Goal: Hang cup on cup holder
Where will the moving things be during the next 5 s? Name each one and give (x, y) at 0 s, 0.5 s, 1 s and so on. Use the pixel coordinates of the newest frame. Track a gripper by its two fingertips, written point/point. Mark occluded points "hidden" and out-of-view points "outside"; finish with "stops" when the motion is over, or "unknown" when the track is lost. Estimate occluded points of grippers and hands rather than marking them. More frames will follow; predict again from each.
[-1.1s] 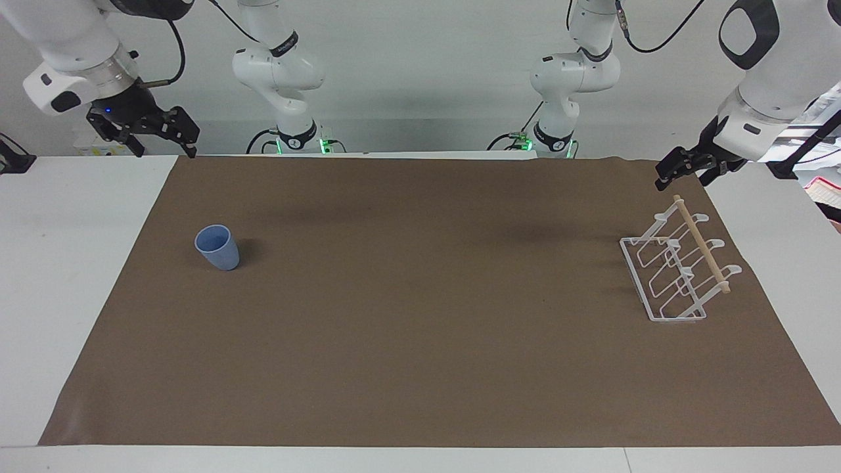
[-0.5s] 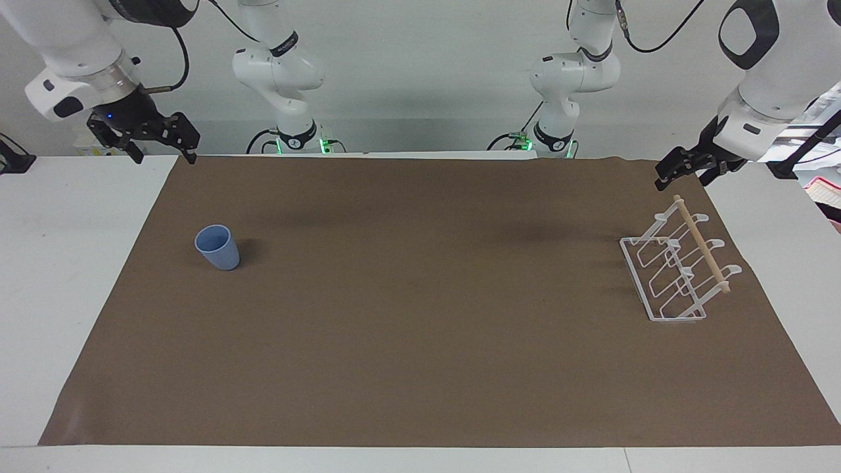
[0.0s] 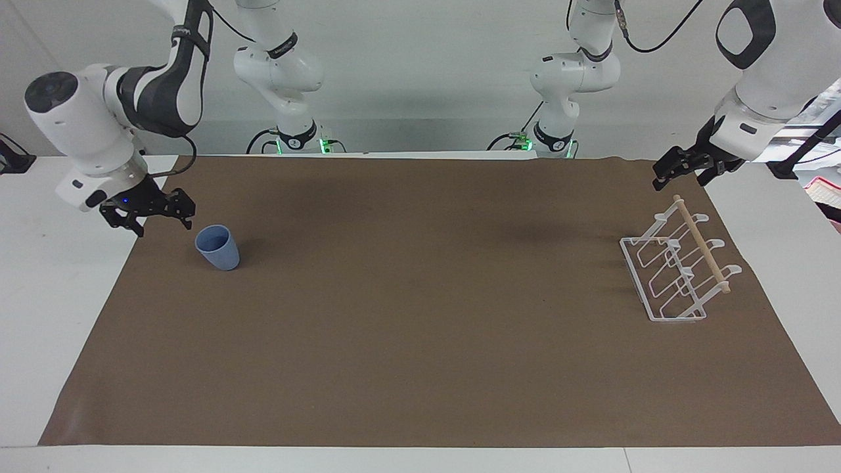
blue cup: (218, 247) (218, 247) (218, 247) (220, 243) (249, 229) (355, 206) (454, 190) (486, 185) (483, 185) (486, 188) (551, 210)
robot's left gripper: (659, 186)/(701, 181) (659, 186)/(701, 180) (660, 186)/(701, 180) (661, 186)/(701, 180) (655, 191)/(686, 177) (600, 201)/(611, 175) (526, 191)/(525, 157) (506, 202)/(504, 166) (496, 213)/(495, 180) (493, 212)/(492, 185) (570, 239)/(566, 213)
robot's right gripper: (143, 231)/(188, 225) (166, 250)/(204, 243) (184, 252)/(211, 246) (201, 250)/(202, 250) (237, 234)/(239, 233) (356, 210)/(357, 209) (451, 194)/(452, 193) (471, 188)/(472, 187) (470, 188)/(472, 188) (469, 190)/(471, 189) (370, 230)/(395, 225)

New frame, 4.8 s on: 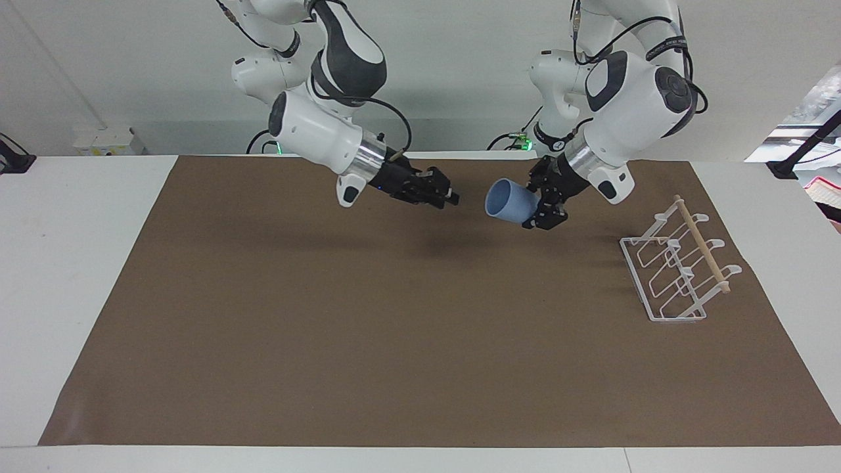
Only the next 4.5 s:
blue cup: (511, 202) (608, 222) (692, 230) (693, 245) (690, 260) (674, 287) (672, 283) stops
robot's left gripper: (528, 227)/(525, 200) (625, 240)/(622, 213) (713, 240)/(707, 209) (722, 262)/(711, 232) (716, 266)/(705, 238) (727, 279)/(712, 243) (766, 259)/(743, 222) (809, 233)/(793, 191) (733, 247)/(750, 210) (667, 211)/(706, 195)
robot's right gripper: (442, 206)/(455, 202) (275, 221)/(312, 220) (154, 153)/(203, 159) (163, 156)/(213, 160) (161, 156)/(210, 159) (166, 155)/(215, 157) stops

